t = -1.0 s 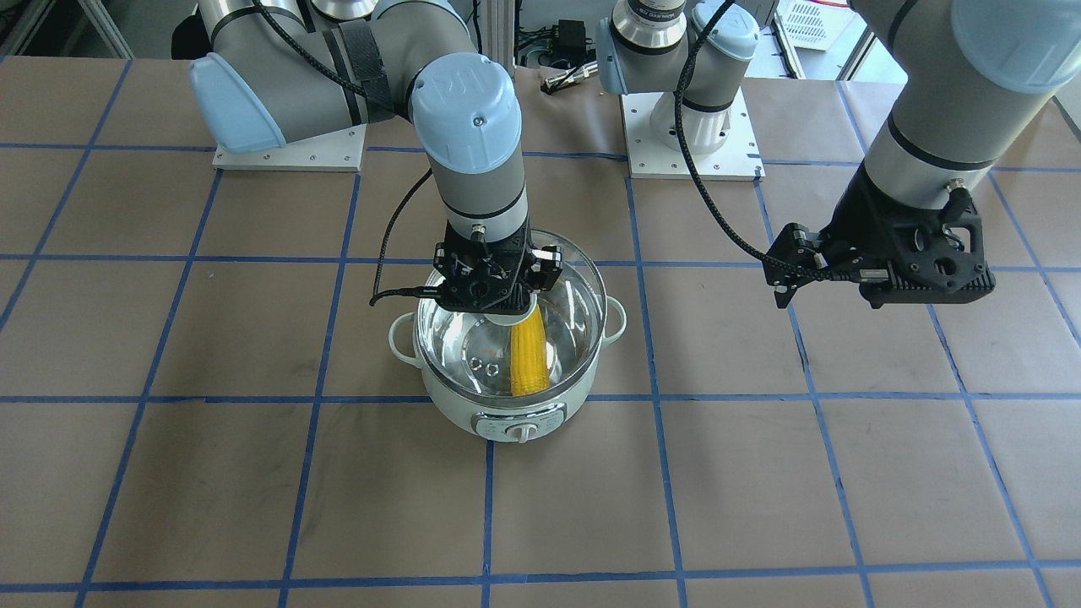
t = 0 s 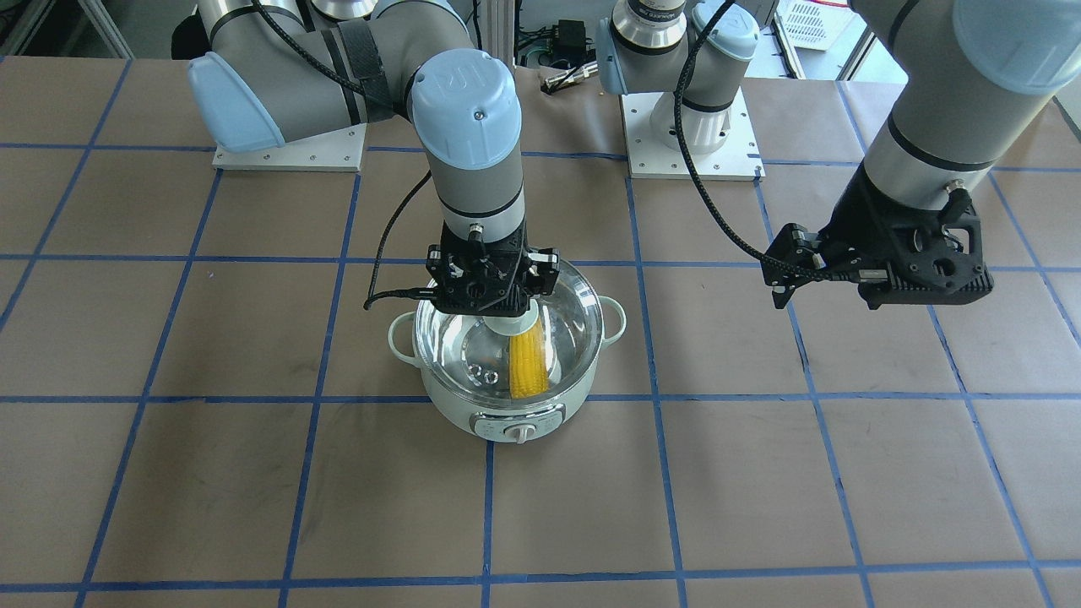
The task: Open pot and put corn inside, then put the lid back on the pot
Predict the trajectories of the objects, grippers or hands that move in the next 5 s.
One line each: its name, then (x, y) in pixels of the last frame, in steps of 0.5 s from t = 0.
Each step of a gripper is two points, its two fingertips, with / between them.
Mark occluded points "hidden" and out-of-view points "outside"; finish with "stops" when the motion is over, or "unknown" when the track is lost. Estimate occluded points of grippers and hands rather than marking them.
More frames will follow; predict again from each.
robot's right gripper: (529, 296)/(487, 292) (534, 300)/(469, 294) (451, 284)/(371, 273) (331, 281)/(251, 259) (301, 287)/(222, 259) (298, 283)/(221, 255) (294, 283)/(216, 254) (285, 281)/(208, 250) (288, 278)/(211, 248) stops

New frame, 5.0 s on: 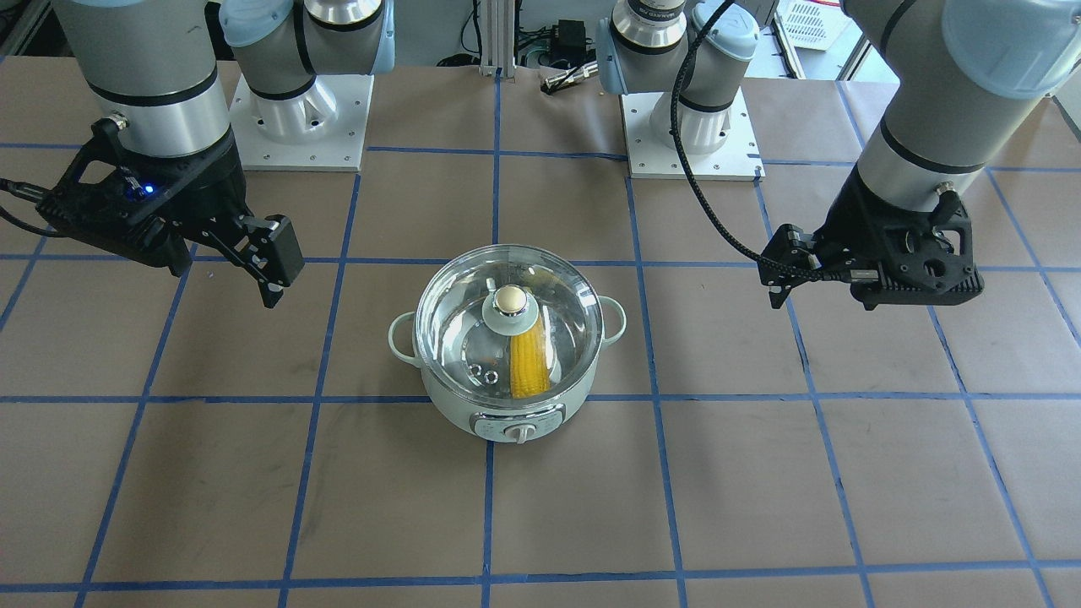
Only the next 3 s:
robot's right gripper: (287, 272)/(209, 240) (287, 271)/(209, 240) (286, 272)/(209, 240) (274, 270)/(196, 238) (290, 247)/(210, 223) (303, 237)/(221, 218) (305, 232)/(222, 214)

